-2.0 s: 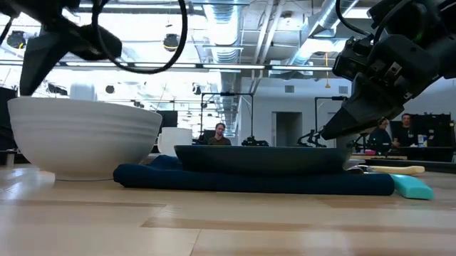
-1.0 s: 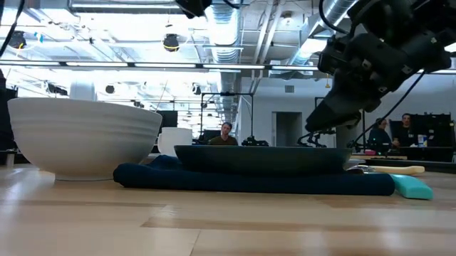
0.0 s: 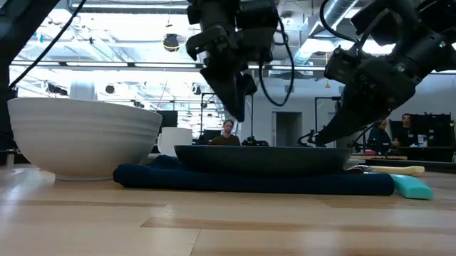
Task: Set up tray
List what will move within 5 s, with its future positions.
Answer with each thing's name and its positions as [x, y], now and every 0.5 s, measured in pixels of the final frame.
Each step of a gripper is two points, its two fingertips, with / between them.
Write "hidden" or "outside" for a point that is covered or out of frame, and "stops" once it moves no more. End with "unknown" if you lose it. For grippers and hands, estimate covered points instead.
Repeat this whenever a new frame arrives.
robot's left gripper: [242, 121]/[235, 115] [251, 133]/[246, 134] [249, 135]/[246, 136] [246, 131]/[238, 126] [237, 118]/[220, 113] [249, 105]/[230, 99] [251, 101]/[232, 93] [254, 128]/[237, 123] [242, 147]/[223, 144] [243, 165]/[223, 162] [234, 164]/[233, 164]
robot's right gripper: [319, 142]/[318, 144] [319, 141]/[318, 143] [319, 141]/[318, 143] [319, 141]/[318, 143] [315, 140]/[315, 141] [315, 140]/[316, 142] [315, 140]/[316, 142] [314, 139]/[315, 141] [311, 135]/[311, 137] stops

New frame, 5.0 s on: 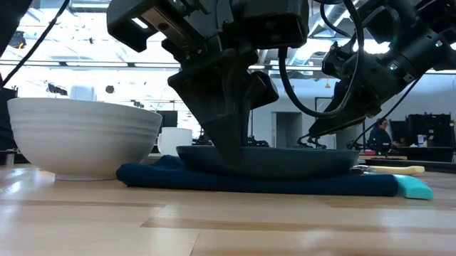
dark teal plate: [268, 161] [279, 146] [258, 129] [251, 108] [246, 98] [211, 97] [209, 116] [207, 140] [203, 146] [198, 153] [197, 154]
navy cloth napkin: [256, 179] [266, 178] stops
robot's left gripper: [234, 164]/[233, 164] [243, 133]/[243, 133] [225, 111]/[225, 111] [223, 83]/[223, 83] [225, 88]/[225, 88] [204, 89]/[204, 89] [198, 110]/[198, 110] [193, 139]/[193, 139] [191, 143]/[191, 143] [184, 145]/[183, 145] [185, 137]/[184, 138]
robot's right gripper: [310, 134]/[310, 136] [310, 134]/[310, 136] [310, 134]/[310, 136] [294, 83]/[293, 87] [303, 51]/[302, 54] [314, 51]/[312, 53] [306, 56]/[306, 58] [307, 62]/[307, 64] stops

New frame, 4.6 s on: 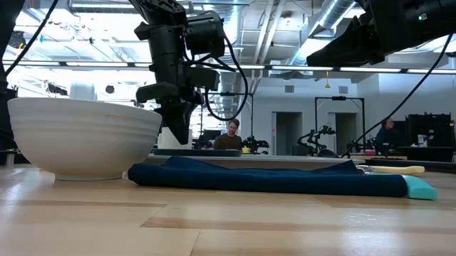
white ribbed bowl: [85, 137] [85, 137] [85, 137] [85, 137] [85, 137] [85, 137] [85, 137] [85, 137] [85, 137] [90, 138] [123, 73]
robot's left gripper: [184, 145]/[183, 145] [186, 129]/[184, 129] [151, 65]/[147, 59] [74, 39]/[62, 33] [64, 32]/[38, 19] [54, 76]/[22, 65] [46, 107]/[12, 103] [54, 115]/[23, 114] [51, 115]/[28, 114] [48, 115]/[47, 115] [87, 45]/[87, 45]

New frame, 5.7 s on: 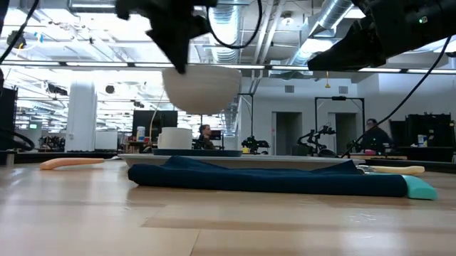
white ribbed bowl: [202, 88] [199, 109] [197, 129] [197, 135] [196, 136] [195, 139] stops
robot's left gripper: [184, 74]/[184, 74] [183, 117]/[183, 117] [185, 124]/[185, 124] [186, 124]/[186, 124] [187, 124]/[186, 124] [187, 124]/[186, 124] [188, 124]/[184, 124] [179, 87]/[175, 81] [174, 4]/outside [157, 49]/[152, 41] [130, 65]/[121, 59]
robot's right gripper: [308, 66]/[308, 68] [308, 67]/[308, 68] [308, 67]/[308, 68] [308, 67]/[308, 68] [308, 67]/[308, 68] [308, 67]/[308, 68] [308, 67]/[308, 68] [308, 67]/[308, 68] [298, 73]/[299, 75] [269, 69]/[268, 76] [255, 82]/[255, 88]

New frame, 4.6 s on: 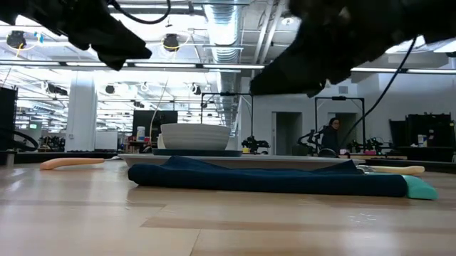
navy cloth napkin: [266, 178] [266, 178] [266, 178] [266, 178] [266, 178] [263, 178] [259, 178] [243, 154] [202, 94] [229, 105] [256, 116]
robot's left gripper: [152, 54]/[147, 48] [125, 58]/[115, 51] [109, 41]/[104, 36] [93, 66]/[85, 61] [84, 61]/[72, 53] [68, 55]/[53, 45] [66, 54]/[51, 44] [66, 55]/[51, 46] stops
robot's right gripper: [252, 88]/[252, 93] [253, 73]/[253, 82] [277, 95]/[274, 105] [267, 123]/[268, 126] [198, 147]/[203, 147] [203, 177]/[207, 174] [208, 210]/[210, 208] [198, 163]/[198, 163] [195, 46]/[195, 46] [246, 6]/[246, 6] [257, 28]/[257, 28]

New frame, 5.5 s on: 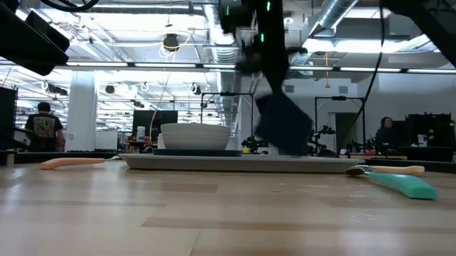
navy cloth napkin: [284, 127] [282, 133] [280, 140] [278, 146] [275, 150] [273, 153] [273, 156] stops
robot's left gripper: [66, 59]/[51, 50] [67, 60]/[52, 51] [66, 61]/[52, 52] [68, 64]/[54, 56] [67, 64]/[54, 56] [67, 64]/[54, 56] [67, 67]/[53, 59] [65, 67]/[52, 59] [60, 81]/[45, 74] [70, 89]/[59, 83] [80, 69]/[70, 60]
robot's right gripper: [277, 94]/[277, 94] [282, 106]/[282, 106] [273, 125]/[273, 125] [270, 126]/[270, 126] [266, 135]/[270, 133] [263, 134]/[275, 126] [281, 125]/[289, 121] [285, 132]/[286, 129] [283, 139]/[285, 138] [295, 138]/[295, 138] [310, 149]/[310, 150]

